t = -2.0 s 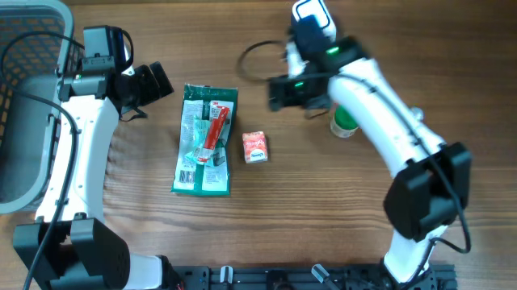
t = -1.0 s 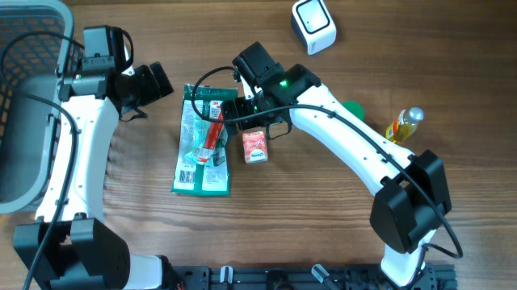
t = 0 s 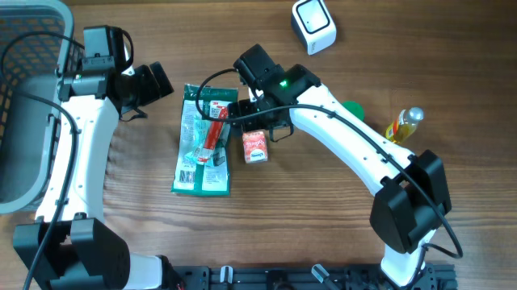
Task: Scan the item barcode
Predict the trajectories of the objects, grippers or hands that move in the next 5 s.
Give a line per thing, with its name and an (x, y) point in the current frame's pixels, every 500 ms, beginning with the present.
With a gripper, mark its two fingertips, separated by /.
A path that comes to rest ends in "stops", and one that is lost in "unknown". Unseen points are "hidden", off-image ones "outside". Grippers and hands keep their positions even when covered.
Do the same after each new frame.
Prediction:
small red tissue pack: (255, 147) (255, 147) (255, 147) (255, 147) (255, 147) (255, 147) (255, 147) (256, 147) (259, 139) (258, 135) (256, 143)
robot's right gripper: (237, 125)/(272, 120) (239, 126)/(275, 121) (251, 131)/(272, 128) (261, 149)/(275, 148) (259, 147)/(273, 147) (257, 147)/(275, 147) (259, 147)/(272, 147) (264, 149)/(265, 150) (272, 151)/(273, 151) (260, 129)/(260, 129) (257, 139)/(257, 139)

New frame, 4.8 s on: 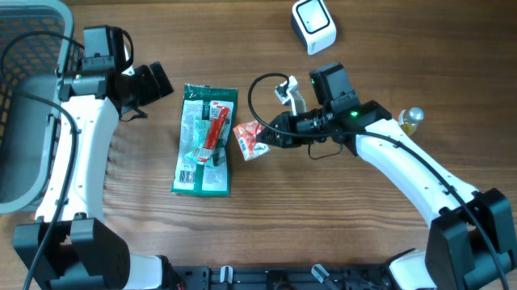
small red tissue pack: (251, 140) (263, 147) (274, 158) (285, 156) (284, 154) (284, 154) (284, 154) (281, 144) (282, 137) (288, 133) (290, 137)
robot's right gripper: (259, 134)/(259, 134) (267, 138)/(267, 138) (272, 141)/(272, 141) (283, 136)/(282, 136) (282, 134)/(282, 134) (282, 134)/(282, 134) (282, 134)/(282, 134) (281, 127)/(281, 127) (286, 124)/(286, 124) (293, 125)/(293, 125) (292, 137)/(292, 137)

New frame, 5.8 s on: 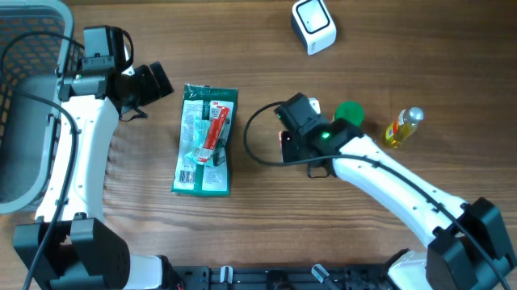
small red tissue pack: (292, 143) hidden hidden (315, 36) (321, 23) (325, 12) hidden hidden (317, 156) stops
robot's right gripper: (296, 144)/(297, 144) (293, 141)/(294, 141) (293, 126)/(294, 126) (314, 26)/(315, 26) (311, 27)/(311, 27) (325, 16)/(326, 16) (334, 24)/(335, 24) (314, 42)/(315, 42) (314, 142)/(315, 142) (304, 146)/(328, 144) (293, 143)/(293, 143)

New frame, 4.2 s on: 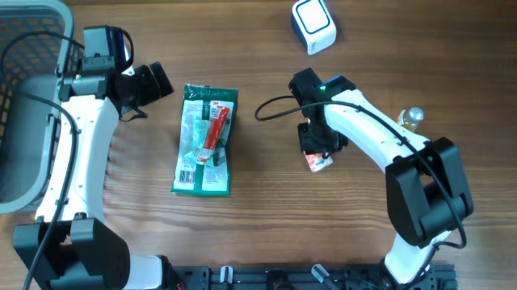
small red tissue pack: (317, 156) (317, 155) (317, 155) (317, 155) (317, 155) (328, 155) (339, 156) (339, 155) hidden (339, 155) (339, 155)
robot's right gripper: (315, 153)/(327, 151) (304, 143)/(318, 142) (288, 146)/(289, 146) (294, 150)/(294, 150) (299, 152)/(300, 152) (315, 159)/(315, 159) (324, 165)/(326, 165) (244, 126)/(275, 132) (210, 142)/(238, 143) (208, 139)/(243, 141) (214, 143)/(244, 145)

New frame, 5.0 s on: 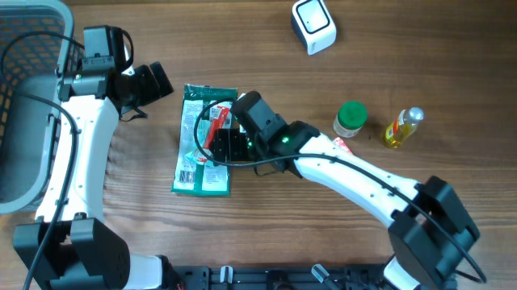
long red stick sachet: (213, 134) (213, 134) (213, 134) (213, 134) (213, 134) (213, 134) (215, 137) (227, 143) (243, 164) (251, 193) (248, 200)
robot's right gripper: (214, 143)/(244, 145) (214, 143)/(240, 145) (219, 143)/(233, 149) (210, 146)/(224, 152) (208, 151)/(219, 157) (211, 150)/(216, 153) (217, 155)/(217, 155) (219, 150)/(220, 150) (264, 168)/(264, 168) (270, 200)/(270, 200) (268, 200)/(268, 200)

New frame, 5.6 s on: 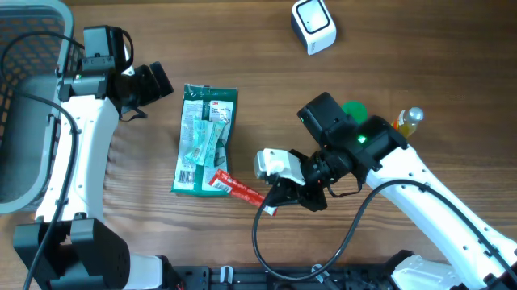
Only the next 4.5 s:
long red stick sachet: (244, 193) (236, 164) (253, 140) (276, 104) (298, 53) (311, 28) (319, 22) (324, 21) (322, 51) (318, 90)
robot's right gripper: (261, 190)/(261, 189) (250, 167)/(251, 167) (271, 154)/(272, 153) (274, 141)/(275, 141) (312, 56)/(312, 56) (334, 27)/(334, 27) (341, 54)/(341, 54) (350, 50)/(350, 50) (346, 48)/(346, 48) (321, 126)/(321, 126)

